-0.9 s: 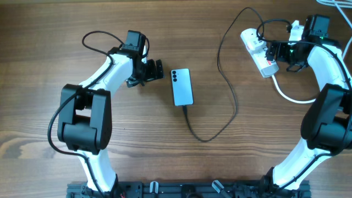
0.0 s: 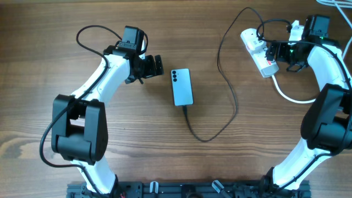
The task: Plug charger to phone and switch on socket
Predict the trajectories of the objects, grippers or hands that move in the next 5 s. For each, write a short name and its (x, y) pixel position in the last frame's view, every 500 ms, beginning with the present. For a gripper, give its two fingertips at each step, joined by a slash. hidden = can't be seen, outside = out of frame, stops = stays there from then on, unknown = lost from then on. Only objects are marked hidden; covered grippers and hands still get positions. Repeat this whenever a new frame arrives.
robot's left gripper: (138, 76)/(162, 70) (153, 67)/(176, 72) (141, 88)/(164, 93) (130, 105)/(153, 109) (126, 117)/(150, 120) (123, 120)/(147, 123) (117, 109)/(143, 112) (114, 105)/(140, 110) stops

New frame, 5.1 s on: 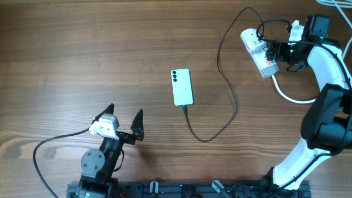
robot's right gripper: (267, 53)/(291, 57) (283, 23)/(315, 24) (283, 23)/(316, 24) (273, 51)/(304, 52) (245, 67)/(270, 63) (230, 87)/(252, 80) (229, 108)/(252, 101) (233, 112)/(256, 106) (235, 113)/(260, 106) (241, 107)/(269, 99) (242, 107)/(269, 99)

